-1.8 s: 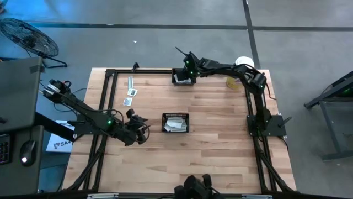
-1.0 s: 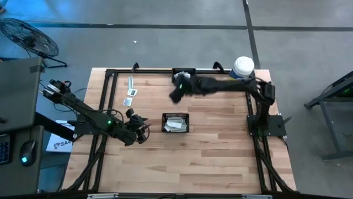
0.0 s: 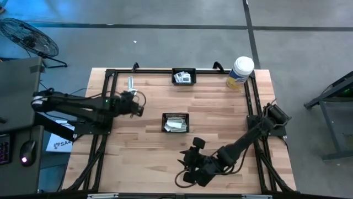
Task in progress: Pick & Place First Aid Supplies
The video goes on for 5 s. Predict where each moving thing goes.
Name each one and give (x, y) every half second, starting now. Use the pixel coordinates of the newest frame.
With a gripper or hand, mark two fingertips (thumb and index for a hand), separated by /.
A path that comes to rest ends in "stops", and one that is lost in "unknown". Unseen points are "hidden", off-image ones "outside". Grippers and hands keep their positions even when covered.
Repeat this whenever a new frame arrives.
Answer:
robot's left gripper: (134, 101)/(138, 103) (128, 97)/(133, 97) (123, 96)/(128, 97) (123, 100)/(128, 101) (132, 106)/(136, 108) (135, 107)/(138, 111) (137, 109)/(137, 109) (139, 112)/(140, 112) (136, 109)/(139, 111) (136, 109)/(139, 111) (136, 109)/(137, 109)
robot's right gripper: (178, 159)/(180, 152) (179, 159)/(181, 153) (179, 156)/(181, 150) (179, 156)/(181, 150) (179, 156)/(181, 149) (179, 154)/(181, 148) (179, 155)/(181, 148) (176, 152)/(178, 146) (172, 151)/(174, 145) (172, 151)/(174, 145) (172, 154)/(174, 148)

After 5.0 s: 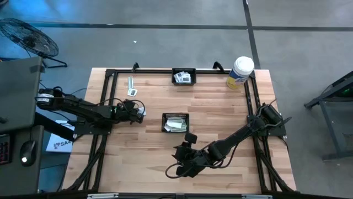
square white wipe packet: (141, 112) (152, 101) (164, 91) (174, 82) (183, 76) stops
robot's left gripper: (136, 109)/(137, 109) (146, 102)/(146, 102) (158, 87)/(158, 87) (174, 68)/(174, 68) (178, 72)/(178, 72) (175, 70)/(178, 72) (156, 72)/(160, 75) (140, 92)/(143, 94) (133, 94)/(137, 95) stops
robot's right gripper: (172, 154)/(174, 148) (171, 152)/(174, 145) (182, 148)/(184, 142) (185, 151)/(187, 144) (187, 151)/(189, 145) (187, 150)/(188, 143) (186, 151)/(188, 144) (183, 144)/(185, 138) (177, 140)/(179, 133) stops

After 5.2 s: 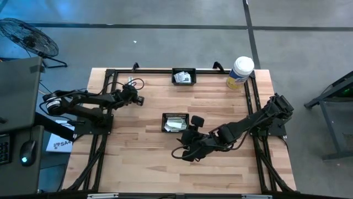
white packet with dark label: hidden (143, 96) (153, 90) (169, 80) (185, 77) (184, 76) stops
robot's left gripper: (134, 94)/(136, 95) (138, 95)/(138, 95) (155, 96)/(155, 96) (170, 83)/(170, 83) (181, 73)/(181, 73) (172, 74)/(175, 76) (143, 88)/(146, 90) (130, 87)/(133, 89) (131, 88)/(133, 88) (135, 89)/(135, 89) (152, 113)/(152, 113)
robot's right gripper: (177, 139)/(179, 132) (178, 139)/(179, 132) (180, 135)/(181, 128) (186, 138)/(187, 132) (189, 144)/(190, 138) (188, 141)/(189, 134) (187, 139)/(188, 133) (185, 137)/(186, 131) (185, 139)/(186, 132) (186, 146)/(187, 140) (188, 152)/(190, 145)

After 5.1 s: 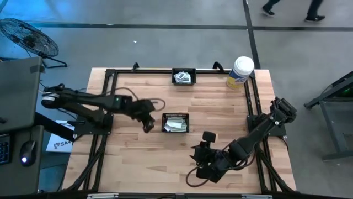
robot's left gripper: (154, 119)/(154, 119) (164, 125)/(164, 125) (172, 122)/(172, 122) (174, 118)/(176, 119) (160, 123)/(161, 127) (157, 123)/(157, 128) (159, 121)/(159, 126) (160, 117)/(161, 122) (160, 118)/(161, 122) (150, 124)/(149, 129) (141, 120)/(140, 125)
robot's right gripper: (190, 154)/(191, 147) (193, 160)/(194, 153) (197, 169)/(198, 162) (197, 170)/(198, 163) (191, 160)/(191, 156) (180, 144)/(180, 143) (182, 124)/(182, 124) (203, 110)/(203, 110) (213, 110)/(213, 110) (215, 116)/(215, 116) (225, 115)/(225, 114)

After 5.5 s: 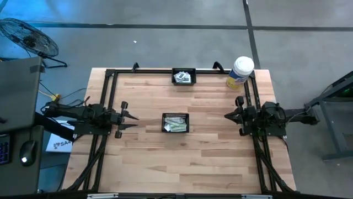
human hand: outside outside outside outside outside (26, 180)/(13, 169) (34, 166)/(27, 152) stops

